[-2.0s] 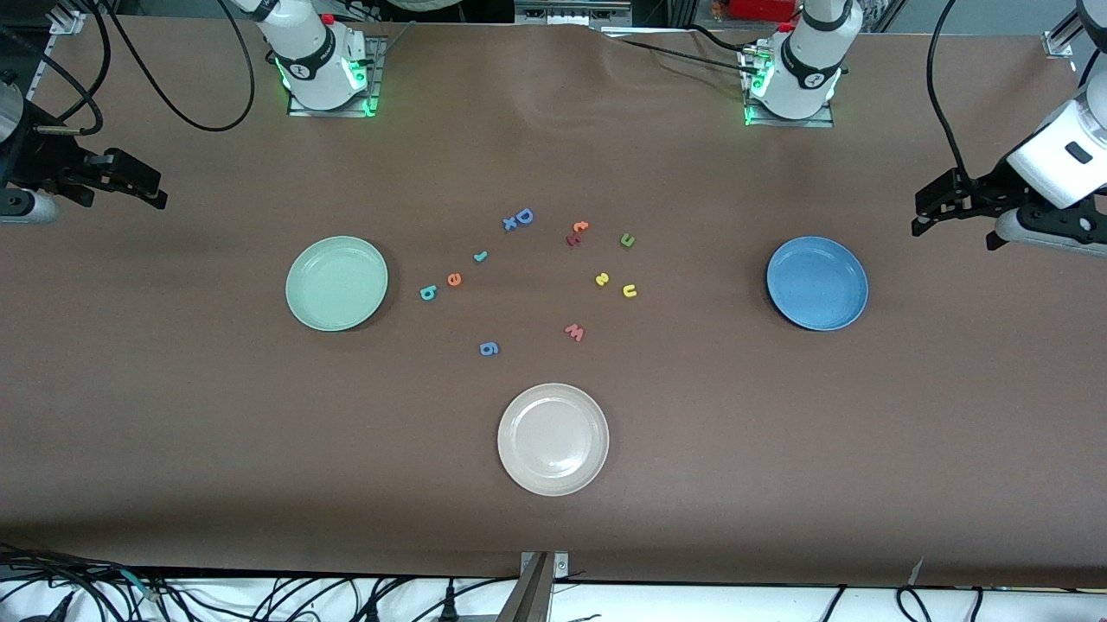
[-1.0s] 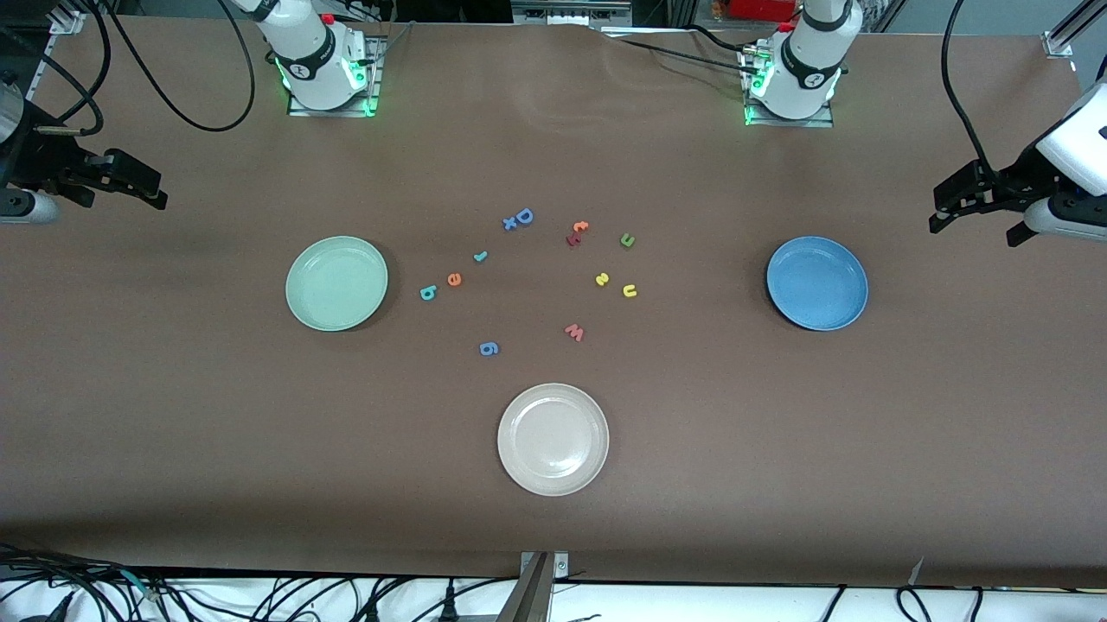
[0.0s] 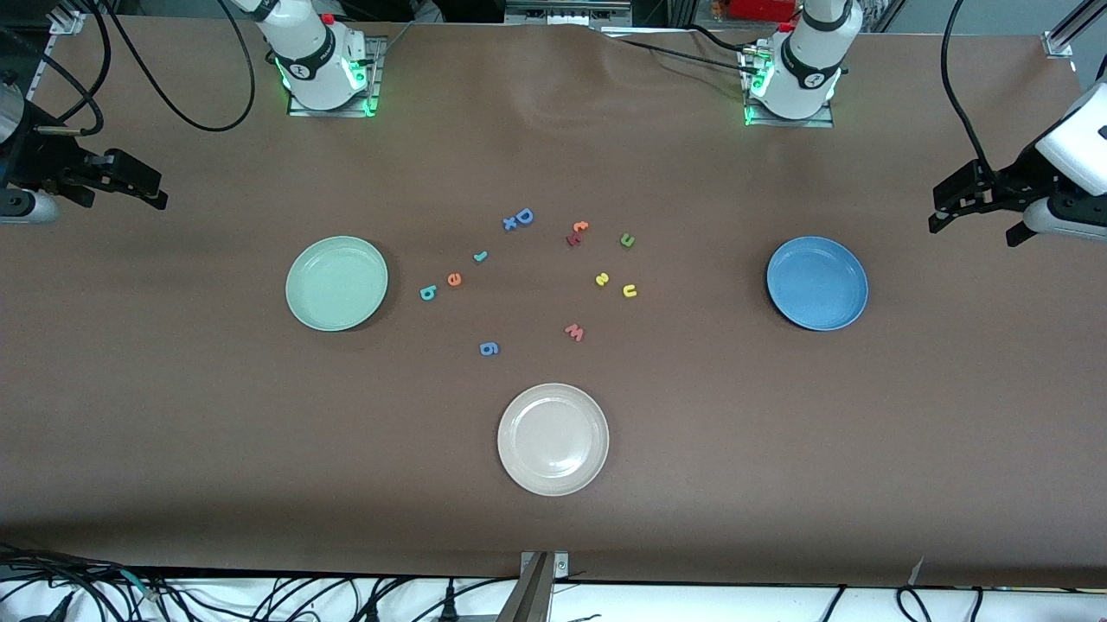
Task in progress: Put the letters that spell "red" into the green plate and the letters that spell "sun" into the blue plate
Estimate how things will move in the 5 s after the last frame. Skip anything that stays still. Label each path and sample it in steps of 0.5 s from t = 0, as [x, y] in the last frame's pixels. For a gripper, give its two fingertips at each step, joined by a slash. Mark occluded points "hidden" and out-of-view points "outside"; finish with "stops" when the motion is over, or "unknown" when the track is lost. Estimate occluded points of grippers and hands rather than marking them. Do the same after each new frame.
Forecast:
robot's left gripper: [931, 227]/[1002, 239] [930, 223]/[1000, 236] [927, 208]/[994, 211] [921, 219]/[984, 218] [903, 223]/[969, 226] [900, 223]/[967, 229] [907, 226]/[975, 237] stops

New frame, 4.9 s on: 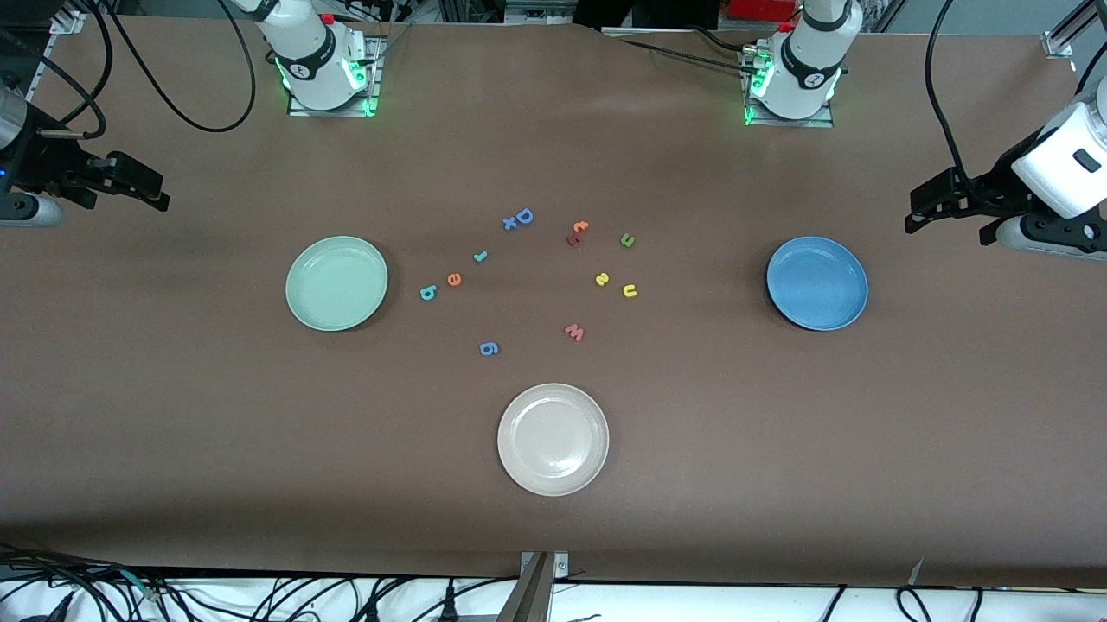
robot's left gripper: [907, 226]/[975, 237] [907, 226]/[975, 237] [890, 235]/[956, 246] [849, 242]/[908, 255] [732, 239]/[785, 255] [683, 238]/[730, 252] [636, 227]/[678, 245] [626, 222]/[663, 245] [617, 221]/[651, 245] [613, 223]/[643, 245] [611, 223]/[639, 244]
robot's right gripper: [98, 203]/[164, 205] [121, 212]/[185, 213] [209, 223]/[268, 218] [309, 257]/[362, 262] [370, 279]/[413, 297] [413, 283]/[444, 310] [413, 284]/[439, 308] [416, 285]/[437, 305] [423, 289]/[433, 299] [416, 281]/[426, 289] [361, 279]/[372, 286]

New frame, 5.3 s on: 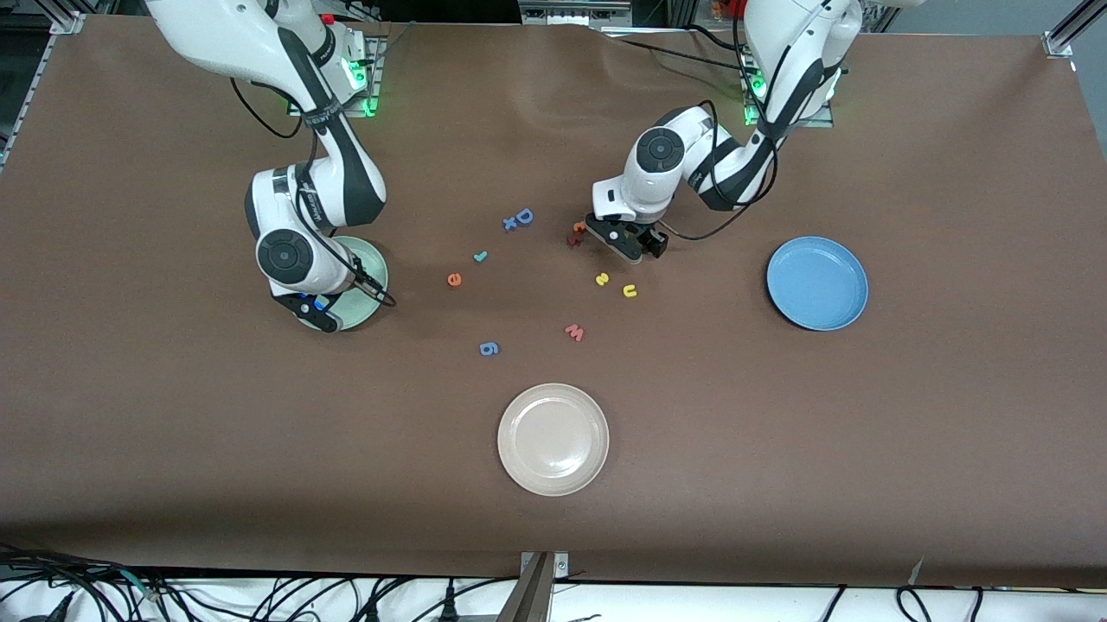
robot's left gripper: [615, 229]/[642, 250] [617, 231]/[644, 251] [629, 241]/[644, 253] [638, 250]/[650, 258] [671, 262]/[684, 270] [755, 268]/[769, 275] [792, 264]/[806, 271] [795, 269]/[811, 275] [792, 273]/[827, 288] [732, 255]/[768, 277] [690, 258]/[730, 267]
robot's right gripper: [354, 273]/[365, 280] [348, 267]/[370, 282] [360, 262]/[399, 287] [416, 267]/[453, 291] [435, 275]/[465, 296] [441, 273]/[464, 289] [446, 273]/[464, 285] [449, 276]/[462, 284] [449, 277]/[460, 284] [396, 276]/[409, 281] [321, 279]/[334, 282]

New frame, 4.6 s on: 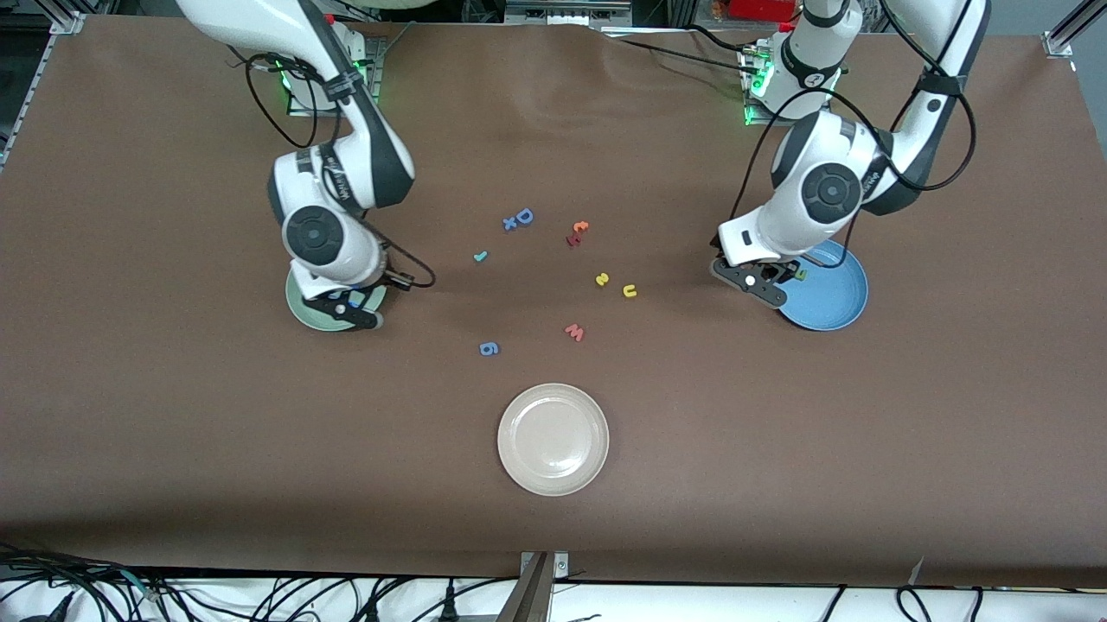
robot's left gripper: [721, 254]/[757, 274] [678, 259]/[718, 265] [645, 274]/[684, 275] [624, 283]/[660, 283] [614, 284]/[648, 281] [613, 286]/[647, 282] [616, 290]/[648, 287] [608, 284]/[639, 282] [614, 289]/[644, 286] [617, 290]/[640, 287] [621, 290]/[633, 289]
robot's right gripper: [379, 276]/[392, 281] [311, 278]/[325, 281] [306, 277]/[320, 280] [297, 275]/[337, 283] [358, 263]/[391, 274] [439, 253]/[466, 268] [463, 249]/[486, 264] [474, 245]/[493, 259] [473, 248]/[490, 260] stops

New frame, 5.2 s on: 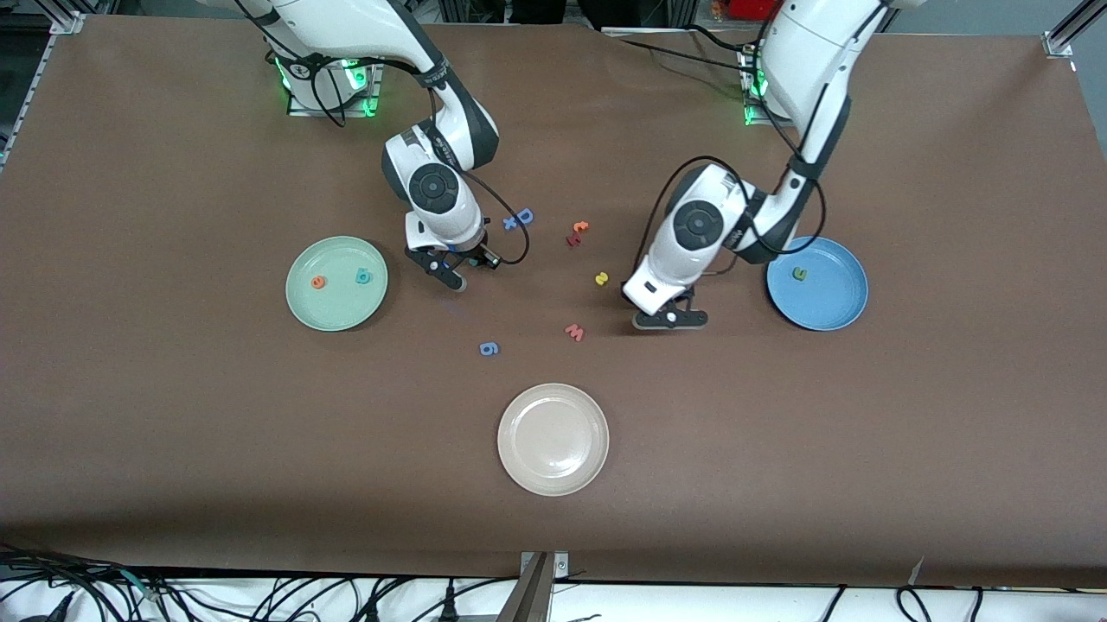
robot's left gripper: [640, 302]/[653, 302] [727, 314]/[740, 318] [806, 315]/[818, 322] [799, 292]/[812, 300] [769, 283]/[808, 306] [636, 254]/[682, 263] [597, 264]/[642, 265] [598, 278]/[638, 295] [583, 259]/[618, 284] [581, 255]/[615, 280] [589, 263]/[617, 285]
robot's right gripper: [477, 257]/[481, 259] [444, 265]/[449, 267] [370, 278]/[375, 280] [318, 299]/[323, 300] [341, 302]/[346, 303] [326, 299]/[359, 307] [307, 266]/[355, 276] [236, 237]/[295, 239] [159, 233]/[226, 233] [106, 215]/[174, 215] [109, 213]/[177, 211]

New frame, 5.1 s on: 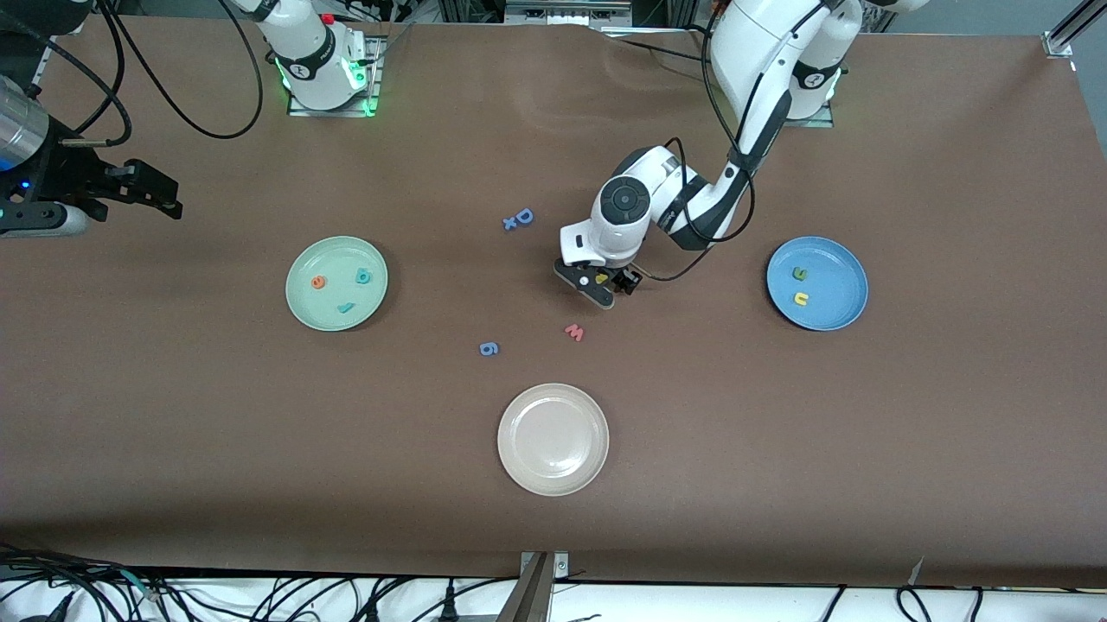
yellow letter s: [602, 278] [600, 278] [601, 281] [605, 285] hidden hidden hidden [789, 278] stops
robot's left gripper: [588, 264]/[617, 285] [590, 268]/[613, 286] [594, 274]/[604, 282] [625, 297]/[635, 305] [715, 309]/[726, 318] [771, 285]/[783, 292] [787, 276]/[799, 283] [784, 279]/[819, 301] [827, 271]/[874, 298] [892, 262]/[956, 290] [916, 266]/[987, 290]

